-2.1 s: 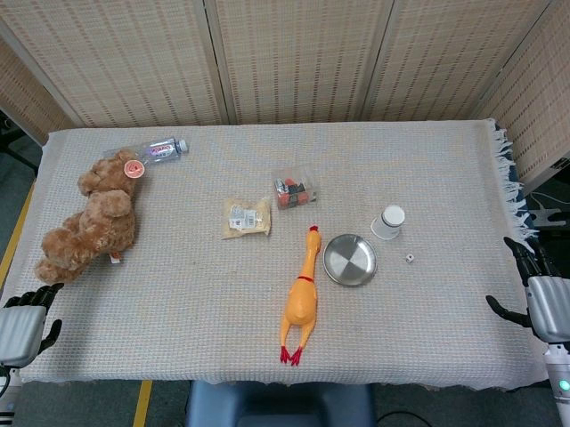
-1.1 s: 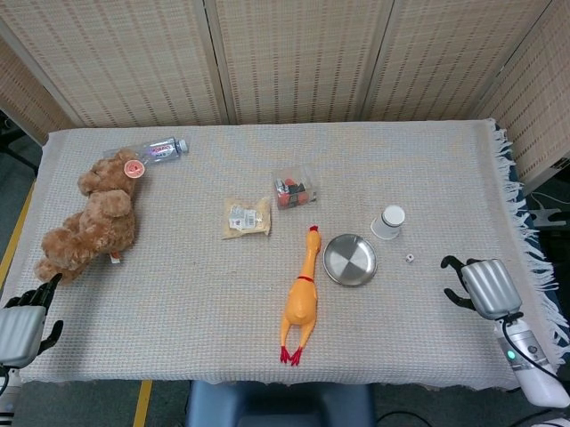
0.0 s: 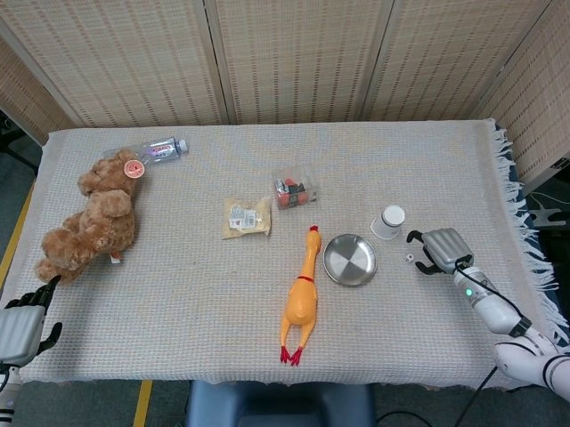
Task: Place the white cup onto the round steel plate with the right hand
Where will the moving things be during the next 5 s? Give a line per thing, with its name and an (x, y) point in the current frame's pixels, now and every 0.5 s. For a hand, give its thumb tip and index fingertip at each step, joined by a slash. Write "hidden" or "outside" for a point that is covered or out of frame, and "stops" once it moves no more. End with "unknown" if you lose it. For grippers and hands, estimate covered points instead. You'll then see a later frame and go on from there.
small white die: (410, 258) (410, 258) (410, 258) (410, 258) (410, 258) (410, 259) (405, 258) (387, 260) (368, 264) stops
right robot hand: (416, 263)/(408, 241) (415, 265)/(408, 246) (412, 266)/(407, 251) (410, 265)/(406, 253) (412, 265)/(409, 253) (412, 264)/(410, 254) (406, 262)/(405, 254) (391, 263)/(389, 251) (382, 259)/(376, 238) (390, 246)/(383, 218) (395, 237)/(391, 210)

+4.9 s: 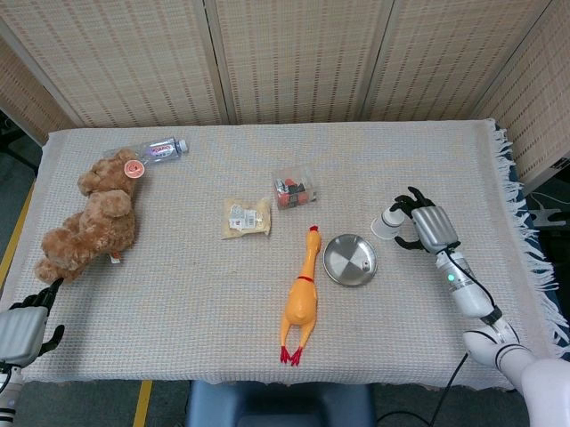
white paper cup: (387, 222) (387, 222) (387, 222) (387, 222) (384, 223) (354, 248) (357, 253) (359, 251) (362, 252) (362, 251) (355, 244)
right robot hand: (395, 238)/(391, 210) (395, 237)/(390, 211) (390, 234)/(386, 207) (386, 236)/(381, 205) (381, 230)/(385, 212) (355, 254)/(355, 235) (357, 259)/(356, 240) (359, 257)/(358, 238) (361, 258)/(360, 239) (358, 257)/(357, 239) (348, 250)/(346, 233)

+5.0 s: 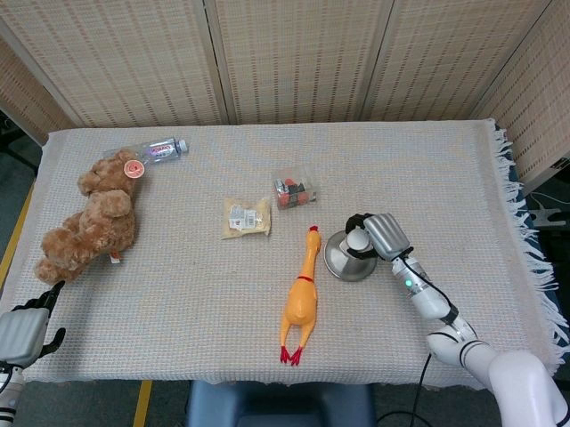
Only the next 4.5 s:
white paper cup: (355, 244) (346, 250) (358, 246) (354, 252) (359, 249) (358, 249) (364, 243) (380, 241) (411, 246) (422, 249)
right robot hand: (348, 250)/(346, 233) (336, 258)/(334, 242) (348, 251)/(348, 237) (341, 259)/(341, 245) (347, 255)/(348, 242) (343, 255)/(346, 243) (349, 250)/(352, 238) (367, 247)/(369, 233) (397, 251)/(399, 234) (409, 253)/(410, 233)

